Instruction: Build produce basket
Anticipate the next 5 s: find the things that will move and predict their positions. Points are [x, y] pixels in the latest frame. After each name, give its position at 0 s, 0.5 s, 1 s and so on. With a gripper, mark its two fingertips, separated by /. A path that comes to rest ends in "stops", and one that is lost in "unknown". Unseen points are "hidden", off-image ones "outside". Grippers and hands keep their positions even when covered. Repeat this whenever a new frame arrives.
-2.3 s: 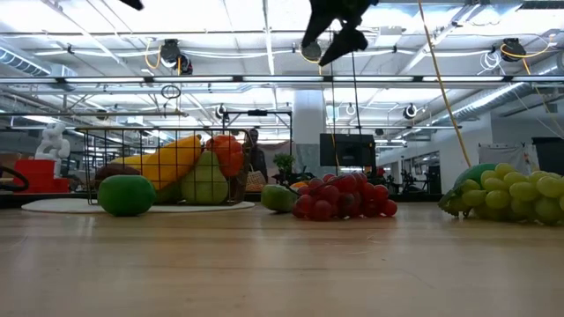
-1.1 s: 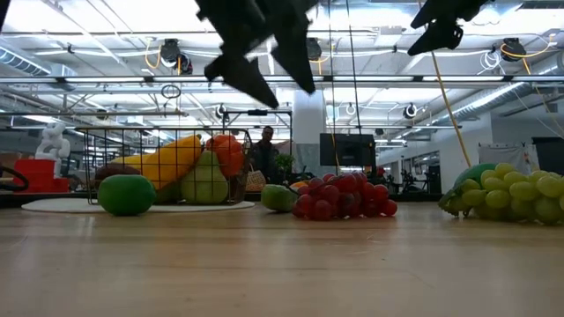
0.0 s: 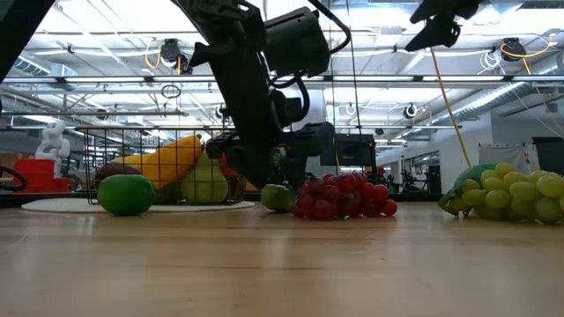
light green cucumber: [293, 197] [291, 196] [309, 168] [329, 61] [319, 6] [294, 2] hidden hidden hidden hidden hidden
robot's left gripper: [271, 192]/[302, 193] [272, 209]/[294, 210] [300, 183]/[317, 182] [336, 77]/[351, 69] [299, 0]/outside outside outside outside outside outside [221, 41]/[223, 36]
robot's right gripper: [410, 22]/[406, 48] [397, 14]/[395, 41] [396, 13]/[395, 42] [397, 16]/[395, 42] [397, 14]/[395, 37] [397, 15]/[394, 36] [397, 15]/[395, 37] [396, 14]/[395, 37] [395, 16]/[395, 39] [383, 31]/[397, 55] [364, 33]/[384, 62]

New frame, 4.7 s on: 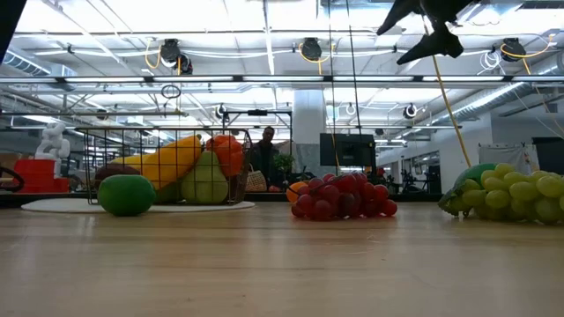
light green cucumber: hidden [193, 100] [179, 132] [175, 158] stops
green avocado: [486, 186] [486, 186] [486, 186] [486, 186] [486, 186] [486, 186] [486, 186] [486, 186] [485, 186] [483, 184] [465, 161]
robot's left gripper: outside [196, 71]/[198, 68] [169, 133]/[170, 132] [170, 142]/[177, 139] [195, 111]/[212, 102] [217, 84]/[233, 72] [218, 48]/[236, 32] [231, 36]/[249, 19] [231, 36]/[249, 19] [235, 34]/[252, 16] [238, 34]/[252, 17]
robot's right gripper: [378, 35]/[397, 61] [351, 25]/[369, 55] [326, 18]/[341, 51] [327, 18]/[343, 52] [370, 36]/[387, 68] [405, 47]/[414, 74] [431, 66]/[444, 90] [474, 124]/[499, 140] [486, 165]/[509, 178] [488, 178]/[508, 190] [474, 155]/[494, 178]

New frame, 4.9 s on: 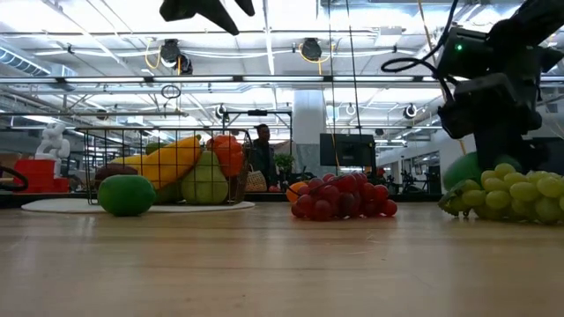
green avocado: [480, 174] [405, 107] [359, 12] hidden hidden hidden hidden hidden [353, 7] hidden hidden
robot's left gripper: [237, 34]/[252, 17] [241, 40]/[253, 25] [253, 31]/[263, 17] [254, 17]/[263, 3] [259, 12]/outside [260, 7]/outside [259, 12]/outside [259, 13]/outside [259, 12]/outside outside outside
robot's right gripper: [482, 163]/[501, 183] [401, 85]/[417, 123] outside/[358, 22] outside outside outside outside outside/[349, 11] outside/[350, 21] outside/[348, 11] outside/[349, 3]

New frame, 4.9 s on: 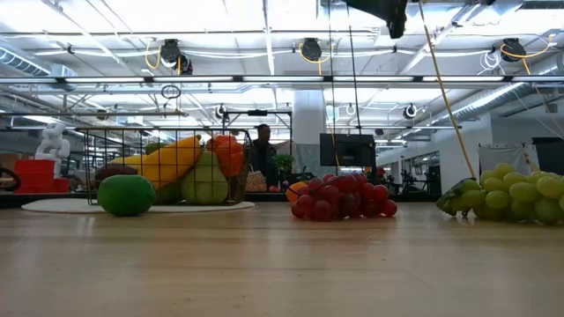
green avocado: hidden hidden [351, 1] [351, 1] [351, 1] [351, 1] hidden hidden hidden [192, 77] [160, 105]
robot's left gripper: outside outside outside outside outside outside outside outside [244, 37]/[251, 20] [197, 83]/[205, 76] [166, 114]/[174, 109]
robot's right gripper: outside/[348, 1] outside/[349, 6] outside/[349, 5] outside/[349, 5] outside/[349, 4] outside/[349, 8] outside/[350, 19] outside/[355, 37] [356, 6]/[357, 37] [359, 15]/[360, 43] [358, 17]/[360, 45]

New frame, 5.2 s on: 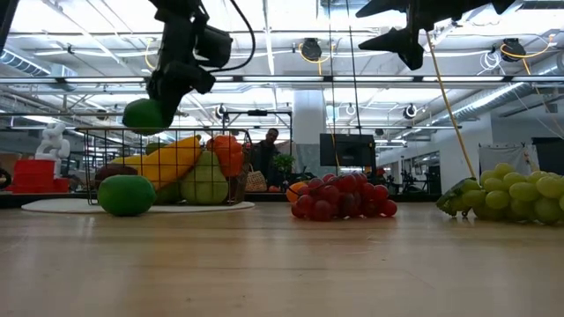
green avocado: [147, 116] [130, 144] [134, 148] [138, 151] stops
robot's left gripper: [160, 123]/[167, 121] [146, 135]/[155, 134] [151, 113]/[170, 111] [181, 77]/[202, 62] [225, 34]/outside outside outside outside outside stops
robot's right gripper: [358, 17]/[361, 45] [357, 15]/[360, 44] outside/[357, 25] outside/[370, 2] outside outside outside outside outside outside outside

